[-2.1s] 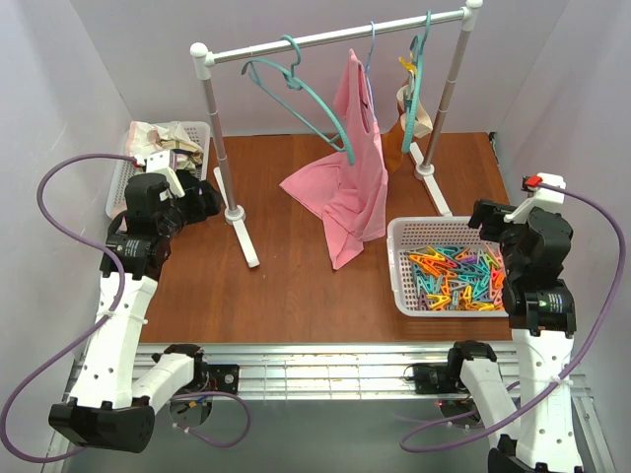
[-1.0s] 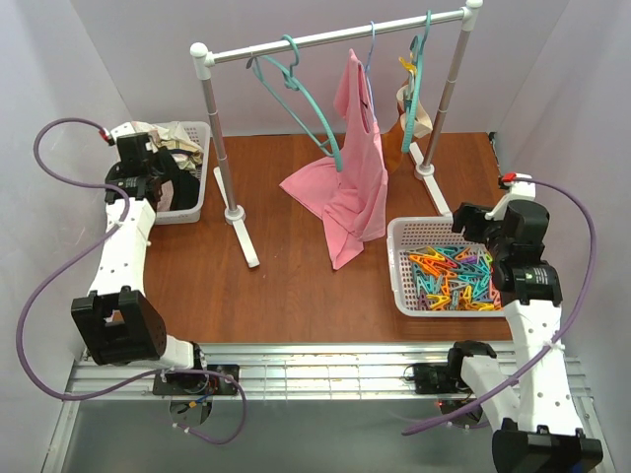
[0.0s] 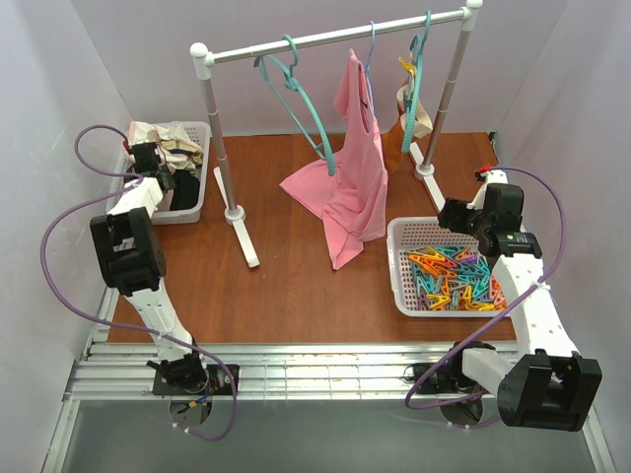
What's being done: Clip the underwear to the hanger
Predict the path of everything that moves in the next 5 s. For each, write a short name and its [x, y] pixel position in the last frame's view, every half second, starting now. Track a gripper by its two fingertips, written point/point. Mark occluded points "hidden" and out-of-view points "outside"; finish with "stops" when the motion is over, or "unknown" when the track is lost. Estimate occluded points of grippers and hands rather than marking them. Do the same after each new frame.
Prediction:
dusty pink underwear with cream waistband: [148, 197] [148, 195] [153, 172] [173, 184] [214, 205] [261, 234] [306, 267] [285, 291] stops
robot's left gripper: [140, 195]/[160, 188] [157, 201]/[157, 201] [135, 166]/[135, 166] [163, 169]/[163, 169] [188, 174]/[188, 174] [249, 208]/[249, 208] [307, 237]/[307, 237] [250, 283]/[268, 277] [237, 281]/[264, 272] [273, 256]/[300, 261] [291, 259]/[299, 261]
robot's right gripper: [439, 217]/[471, 223] [437, 218]/[468, 223] [435, 217]/[464, 221] [419, 215]/[449, 215] [409, 214]/[438, 211] [404, 216]/[433, 212] [394, 228]/[422, 222] [366, 259]/[390, 247] [337, 275]/[353, 263] [327, 285]/[341, 273] [326, 283]/[340, 272]

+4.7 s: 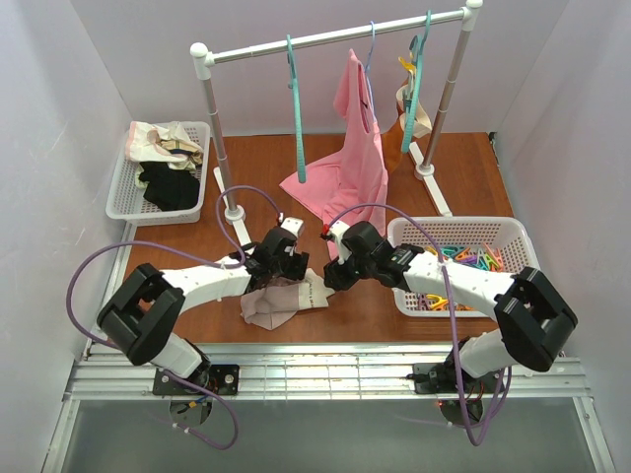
dusty pink underwear with cream waistband: [283, 293] [279, 288] [276, 284] [273, 279] [270, 272] [267, 265] [266, 263] [266, 269] [268, 277] stops
robot's left gripper: [280, 260]/[303, 267] [296, 258]/[296, 258] [280, 233]/[280, 233] [248, 217]/[248, 217] [250, 195]/[250, 195] [253, 195]/[253, 195] [254, 196]/[254, 196] [251, 198]/[251, 198] [253, 210]/[253, 210] [241, 217]/[264, 214] [222, 258]/[236, 254]
robot's right gripper: [326, 285]/[340, 273] [326, 284]/[340, 273] [324, 286]/[338, 274] [318, 284]/[332, 272] [312, 286]/[317, 281] [305, 283]/[305, 283] [301, 286]/[301, 286] [301, 306]/[301, 306] [304, 316]/[304, 316] stops

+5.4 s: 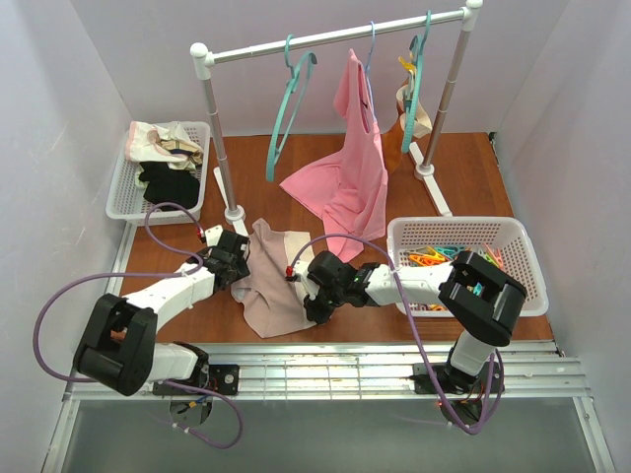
teal plastic hanger: [291, 103] [289, 103] [291, 103] [291, 103] [289, 103] [288, 103] [290, 103] [288, 103] [288, 102] [291, 101] [306, 94]
robot's left gripper: [228, 278]/[238, 273] [234, 281]/[234, 281] [225, 279]/[225, 279] [213, 277]/[213, 277] [208, 285]/[213, 281] [198, 265]/[223, 251] [206, 205]/[237, 198] [232, 125]/[265, 123] [250, 144]/[277, 145] [272, 154]/[273, 154] [293, 149]/[294, 149]
robot's right gripper: [310, 320]/[310, 320] [310, 320]/[310, 320] [307, 323]/[307, 323] [299, 327]/[299, 327] [296, 326]/[296, 326] [296, 321]/[306, 303] [331, 305]/[349, 287] [356, 294]/[380, 282] stops

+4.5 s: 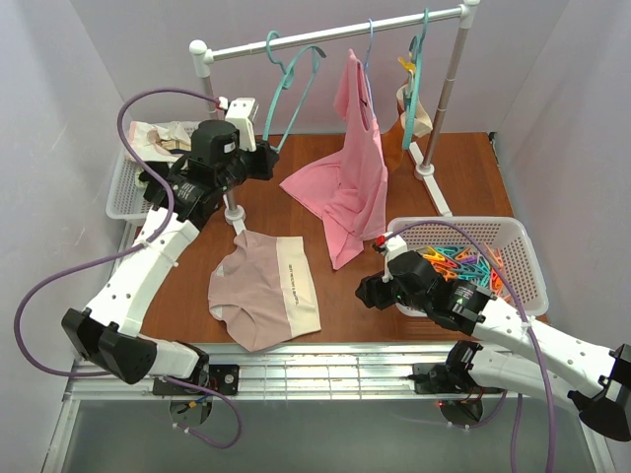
teal plastic hanger: [290, 102] [305, 94] [310, 102] [312, 126] [317, 149] [326, 160] [326, 165] [317, 162] [314, 171] [318, 213] [315, 266]
robot's left gripper: [272, 154]/[273, 154] [293, 149]/[294, 149] [287, 146]/[288, 146] [289, 172]/[290, 173] [289, 203]/[290, 204] [302, 218]/[304, 218] [306, 220]/[307, 220] [307, 224]/[315, 227] [274, 208]/[302, 213] [257, 223]/[287, 221] [279, 241]/[303, 239]
robot's right gripper: [355, 294]/[379, 284] [355, 294]/[379, 283] [353, 291]/[376, 280] [334, 233]/[363, 221] [328, 152]/[358, 147] [317, 159]/[345, 156] [318, 178]/[340, 175] [327, 182]/[327, 182] [337, 195]/[337, 195] [350, 237]/[350, 237] [332, 273]/[332, 273]

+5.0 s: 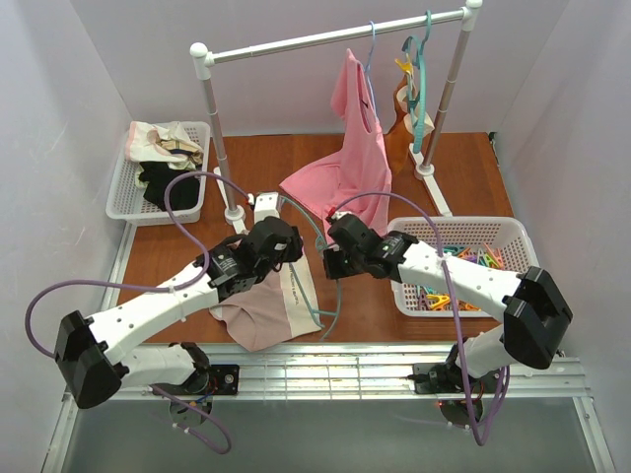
teal plastic hanger: [315, 266] [317, 275] [318, 282] stops
robot's left gripper: [280, 242]/[302, 240] [290, 248]/[297, 249] [295, 258]/[298, 258] [295, 262]/[298, 263] [295, 262]/[299, 263] [289, 263]/[301, 265] [286, 243]/[310, 248] [277, 244]/[306, 249] stops
robot's right gripper: [328, 277]/[328, 277] [323, 293]/[323, 293] [327, 297]/[327, 297] [331, 300]/[331, 300] [332, 301]/[332, 301] [326, 300]/[340, 300] [341, 283]/[366, 283] [421, 273]/[446, 279] [423, 267]/[440, 270] [410, 276]/[426, 275] [408, 278]/[424, 277]

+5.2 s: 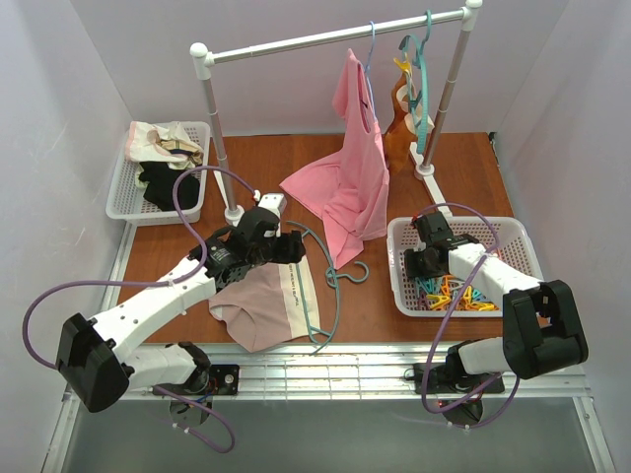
teal clothespin: hidden hidden [421, 268] [413, 268] [401, 256] [373, 265] [354, 271] stops
robot's left gripper: [274, 246]/[304, 249] [274, 245]/[303, 248] [275, 241]/[305, 245] [277, 241]/[306, 245] [294, 235]/[320, 245] [331, 247]/[345, 264] [344, 263]/[348, 278] [346, 261]/[351, 274] [351, 267]/[354, 276] [355, 273]/[356, 276] [356, 276]/[356, 277]
robot's right gripper: [410, 279]/[422, 279] [419, 275]/[424, 276] [418, 264]/[424, 264] [411, 271]/[417, 271] [407, 265]/[412, 265] [381, 282]/[384, 282] [360, 287]/[361, 287] stops

